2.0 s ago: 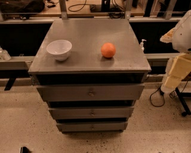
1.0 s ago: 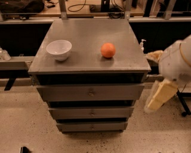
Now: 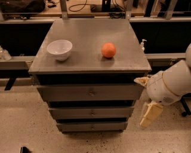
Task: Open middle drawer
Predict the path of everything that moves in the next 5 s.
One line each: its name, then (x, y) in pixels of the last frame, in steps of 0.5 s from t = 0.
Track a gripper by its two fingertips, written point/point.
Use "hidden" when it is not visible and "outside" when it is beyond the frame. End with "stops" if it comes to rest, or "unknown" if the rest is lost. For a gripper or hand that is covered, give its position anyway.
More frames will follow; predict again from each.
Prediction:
robot gripper: (135, 80)/(143, 126) (138, 94)/(144, 139) (139, 98)/(145, 143) (132, 101)/(141, 145) (118, 108)/(129, 152) (118, 107)/(127, 149) (117, 110)/(126, 151) (119, 115)/(127, 151) (116, 113)/(124, 146) (117, 108)/(125, 138) (119, 105)/(124, 133)

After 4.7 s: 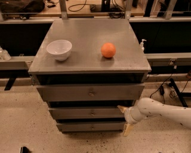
grey drawer with knob: (91, 111) (91, 111) (91, 111) (91, 113) (91, 116) (91, 117) (91, 117) (91, 117) (91, 117) (91, 118) (91, 119)
robot gripper: (118, 106)/(125, 136) (119, 105)/(124, 132) (120, 104)/(123, 128) (119, 107)/(120, 125) (115, 113)/(116, 123) (111, 118)/(112, 129) (108, 115)/(113, 137) (108, 110)/(115, 139) (107, 111)/(112, 135) (108, 115)/(111, 133) (109, 120)/(111, 130)

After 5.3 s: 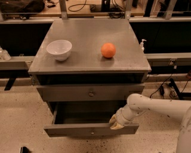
grey drawer with knob: (91, 120) (91, 120) (91, 121) (91, 121) (91, 121) (91, 121) (91, 121) (91, 121) (91, 121) (91, 123) (91, 124)
robot gripper: (110, 123)/(111, 128) (110, 124)/(111, 128) (110, 125)/(111, 128) (108, 118)/(111, 129) (106, 111)/(111, 130) (108, 116)/(110, 122) (110, 117)/(111, 119) (110, 120)/(111, 122) (110, 123)/(111, 125) (110, 126)/(111, 127) (108, 128)/(110, 129)

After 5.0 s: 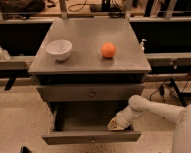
robot gripper: (108, 128)/(110, 129) (108, 130)/(109, 132) (108, 131)/(109, 134) (108, 132)/(109, 135) (108, 133)/(109, 135) (108, 133)/(109, 135) (108, 133)/(109, 135) (108, 133)/(109, 135) (108, 134)/(110, 136) (113, 133)/(115, 135) (119, 132)/(120, 134)

